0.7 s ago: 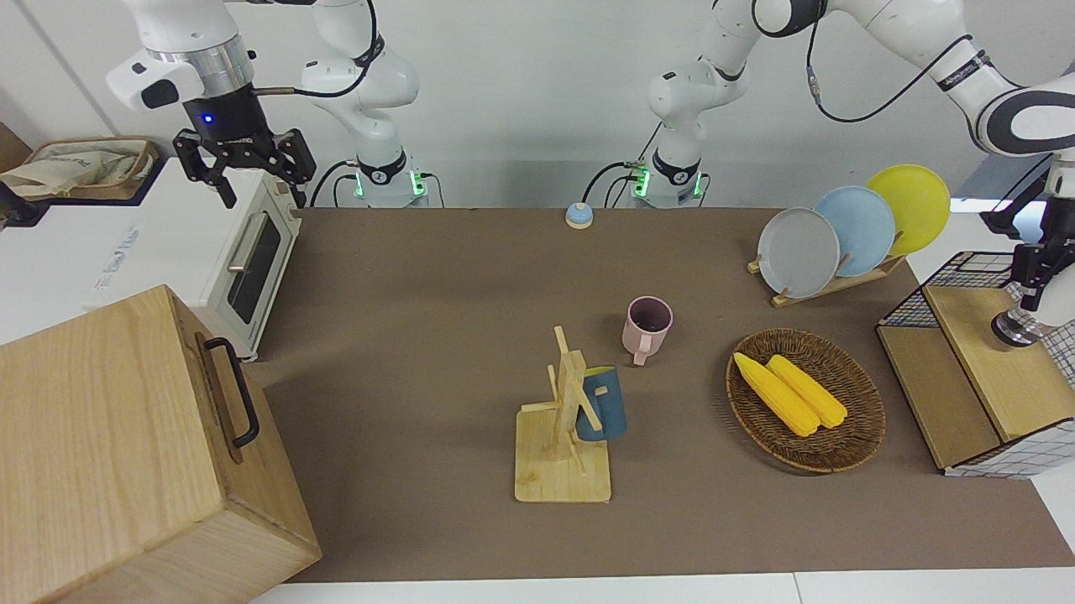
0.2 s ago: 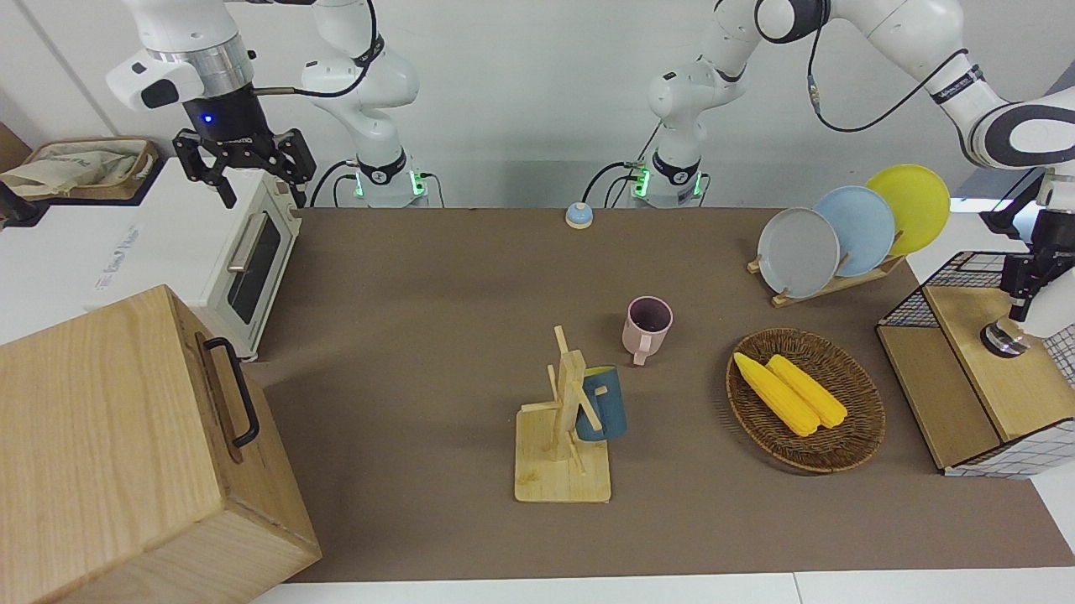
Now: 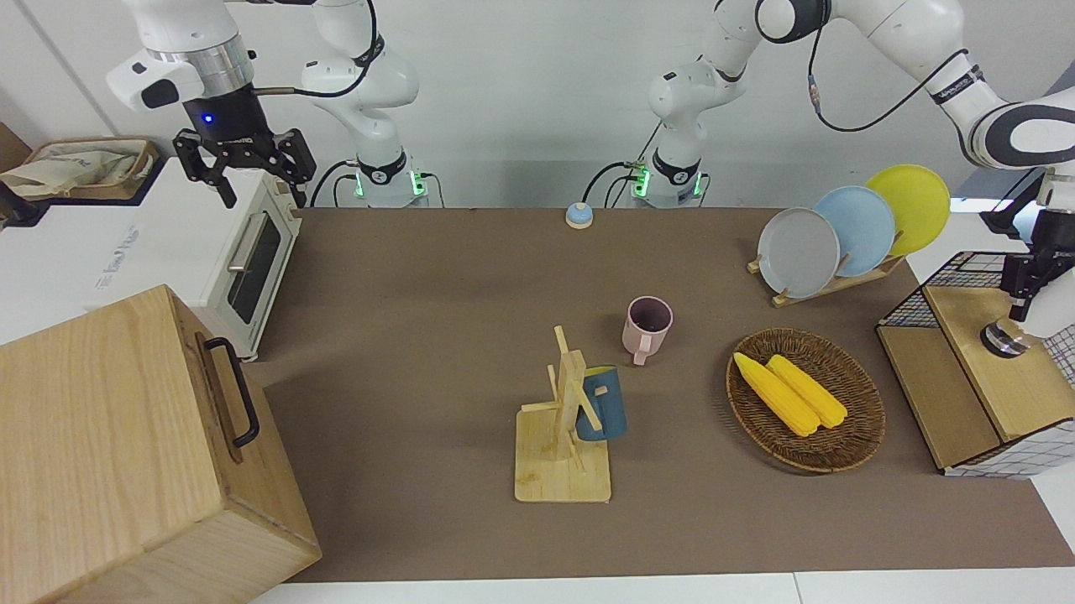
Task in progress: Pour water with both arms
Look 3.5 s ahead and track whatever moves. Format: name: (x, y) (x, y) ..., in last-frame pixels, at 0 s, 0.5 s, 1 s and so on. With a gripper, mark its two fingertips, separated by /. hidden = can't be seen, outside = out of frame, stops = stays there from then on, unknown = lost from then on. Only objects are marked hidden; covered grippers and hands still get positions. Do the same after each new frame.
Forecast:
right gripper: (1016, 319)/(1046, 314) (1012, 315)/(1055, 311) (1014, 309)/(1063, 304) (1005, 291)/(1058, 285) (972, 269)/(1024, 263) (914, 253)/(965, 248) (826, 247)/(883, 242) (791, 237)/(847, 233)

